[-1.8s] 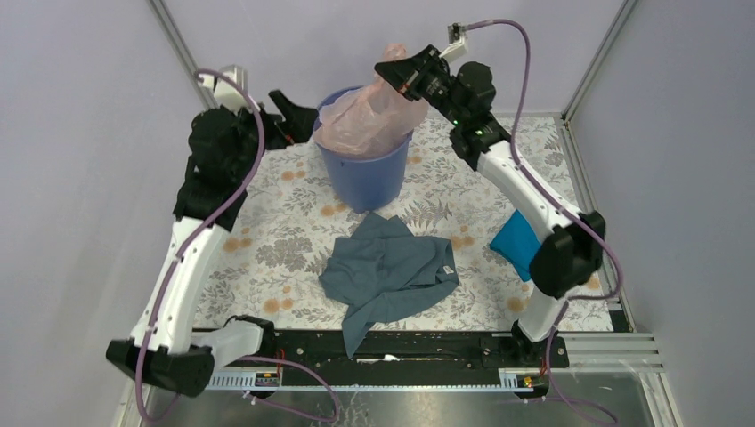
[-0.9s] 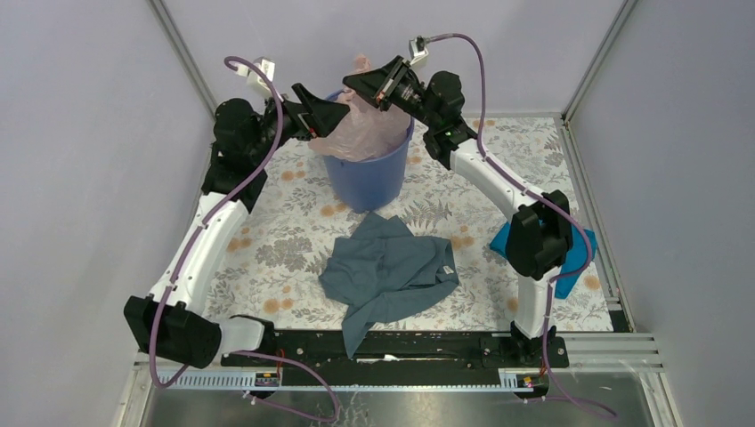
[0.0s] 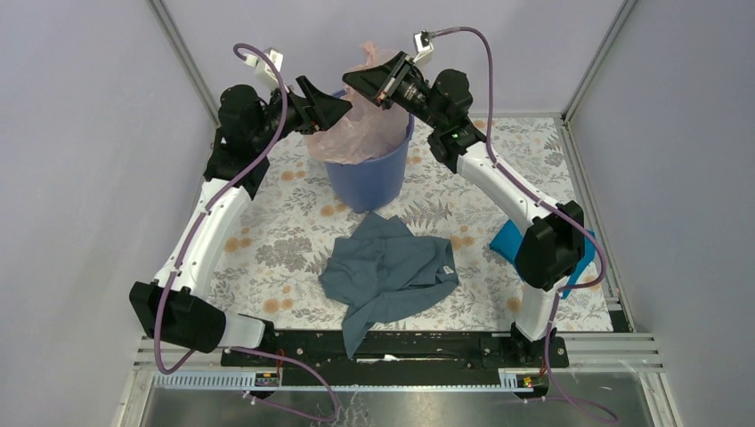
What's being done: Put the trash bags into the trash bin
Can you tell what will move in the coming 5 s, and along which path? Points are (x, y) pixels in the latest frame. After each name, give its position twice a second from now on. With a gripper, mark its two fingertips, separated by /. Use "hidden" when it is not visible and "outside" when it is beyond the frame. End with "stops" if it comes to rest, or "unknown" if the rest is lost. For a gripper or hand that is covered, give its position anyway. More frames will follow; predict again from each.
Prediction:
robot's left gripper: (332, 105)/(350, 102) (349, 93)/(349, 93) (323, 91)/(323, 91) (323, 98)/(323, 98) (324, 99)/(324, 99) (335, 106)/(335, 106) (344, 105)/(344, 105) (347, 111)/(347, 111) (311, 124)/(330, 117) (300, 129)/(327, 123) (268, 145)/(293, 140)
robot's right gripper: (343, 76)/(343, 76) (346, 83)/(355, 88) (388, 95)/(416, 96) (410, 49)/(432, 59) (363, 94)/(371, 99) (375, 98)/(396, 103) (377, 77)/(402, 69) (362, 116)/(375, 105) (377, 105)/(377, 105) (378, 107)/(378, 107) (386, 103)/(386, 103)

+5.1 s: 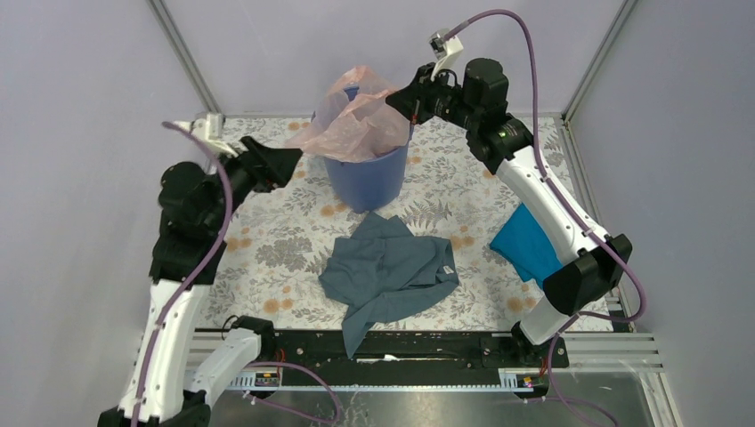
pink plastic trash bag: (355, 120) (364, 122) (367, 129) (365, 132) (364, 133) (363, 134) (364, 134) (366, 127) (362, 118) (363, 114) (363, 111)
robot's left gripper: (283, 151)/(302, 148) (343, 128)/(345, 128) (353, 136)/(365, 134) (307, 108)/(340, 110) (328, 125)/(354, 126) (327, 90)/(329, 90) (332, 68)/(332, 68) (310, 110)/(310, 110) (309, 107)/(310, 107) (305, 78)/(306, 77) (306, 71)/(307, 70)
robot's right gripper: (387, 99)/(387, 99) (386, 99)/(386, 99) (386, 117)/(386, 117) (384, 136)/(384, 136) (385, 142)/(385, 142) (397, 177)/(400, 172) (404, 201)/(404, 201) (406, 160)/(406, 160) (411, 139)/(431, 134) (429, 137)/(459, 145) (418, 134)/(427, 163)

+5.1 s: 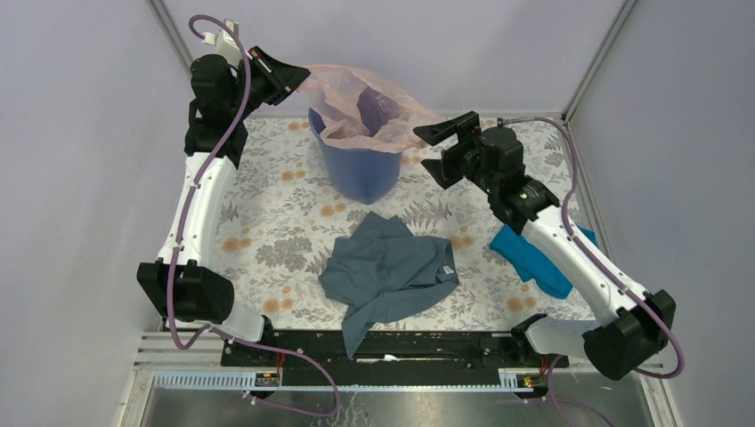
pink plastic trash bag: (363, 111) (365, 115) (366, 119) (368, 121) (368, 124) (364, 131) stops
robot's left gripper: (306, 70)/(307, 69) (293, 63)/(309, 52) (281, 118)/(306, 106) (302, 116)/(323, 104) (300, 75)/(300, 75) (287, 103)/(287, 103) (296, 112)/(297, 111) (304, 112)/(306, 110) stops
robot's right gripper: (416, 129)/(423, 159) (407, 151)/(407, 151) (407, 147)/(407, 147) (406, 145)/(406, 145) (404, 157)/(404, 157) (399, 191)/(399, 191) (409, 176)/(412, 176) (407, 163)/(435, 157) (401, 120)/(425, 111) (368, 120)/(396, 97) (376, 105)/(388, 95)

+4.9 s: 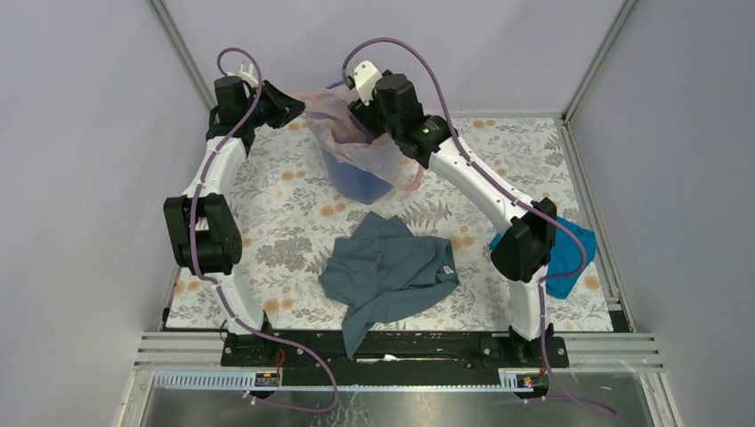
pink plastic trash bag: (363, 133) (360, 130) (361, 129) (362, 131) (388, 142) stops
blue trash bin: (362, 139) (362, 139) (362, 139) (362, 139) (383, 149) (386, 153) stops
robot's left gripper: (304, 107)/(305, 104) (305, 102)/(306, 100) (310, 91)/(310, 91) (314, 104)/(315, 100) (338, 132)/(340, 129) (329, 162)/(338, 145) (286, 147)/(307, 131) (312, 116)/(339, 112) (328, 115)/(352, 115) (335, 116)/(359, 119) (328, 108)/(353, 110)
robot's right gripper: (372, 115)/(391, 97) (383, 88)/(386, 87) (395, 70)/(395, 70) (396, 109)/(424, 102) (405, 130)/(436, 125) (421, 139)/(453, 128) (437, 145)/(465, 129) (436, 148)/(458, 134) (431, 141)/(442, 135) (431, 119)/(438, 117) (431, 113)/(435, 112)

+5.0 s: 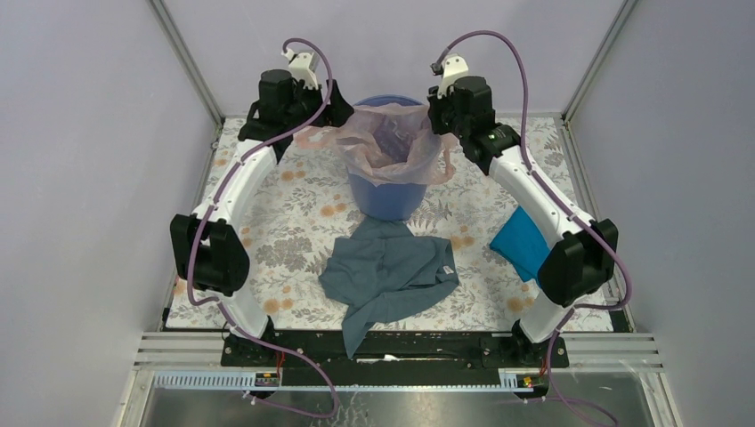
robot's left gripper: (328, 107)/(353, 109) (337, 100)/(357, 100) (346, 97)/(372, 105) (361, 107)/(386, 122) (362, 100)/(377, 107) (368, 92)/(369, 92) (344, 94)/(344, 94) (328, 125)/(339, 117) (285, 145)/(299, 126) (320, 177)/(329, 156) (347, 179)/(349, 176)
robot's right gripper: (431, 112)/(434, 111) (433, 104)/(437, 103) (428, 106)/(435, 104) (424, 108)/(442, 104) (430, 98)/(430, 98) (427, 92)/(427, 92) (423, 94)/(423, 94) (431, 97)/(438, 98) (452, 109)/(469, 120) (439, 125)/(446, 139) (434, 133)/(436, 142)

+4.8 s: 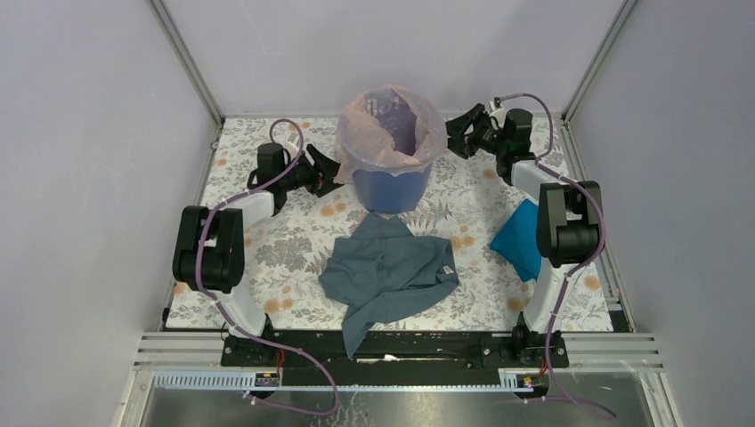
pink plastic trash bag: (390, 131) (390, 137) (389, 141) (390, 141) (390, 140) (390, 140) (362, 128) (330, 112) (297, 97) (295, 97) (291, 97)
blue trash bin: (390, 149) (390, 149) (390, 150) (390, 150) (390, 150) (390, 150) (367, 139) (335, 126) (303, 113) (300, 112) (296, 111)
robot's left gripper: (344, 181)/(349, 169) (349, 181)/(349, 180) (355, 191)/(355, 191) (334, 198)/(352, 182) (297, 175)/(319, 155) (291, 164)/(313, 145) (272, 157)/(297, 137) (246, 150)/(273, 129) (273, 150)/(298, 134) (378, 140)/(407, 143) (370, 118)/(400, 120)
robot's right gripper: (435, 128)/(439, 141) (431, 150)/(431, 152) (430, 162)/(432, 165) (440, 160)/(459, 171) (430, 202)/(455, 209) (426, 195)/(452, 199) (404, 178)/(430, 185) (324, 151)/(348, 158) (361, 177)/(388, 180) (423, 208)/(453, 208) (452, 214)/(485, 214)

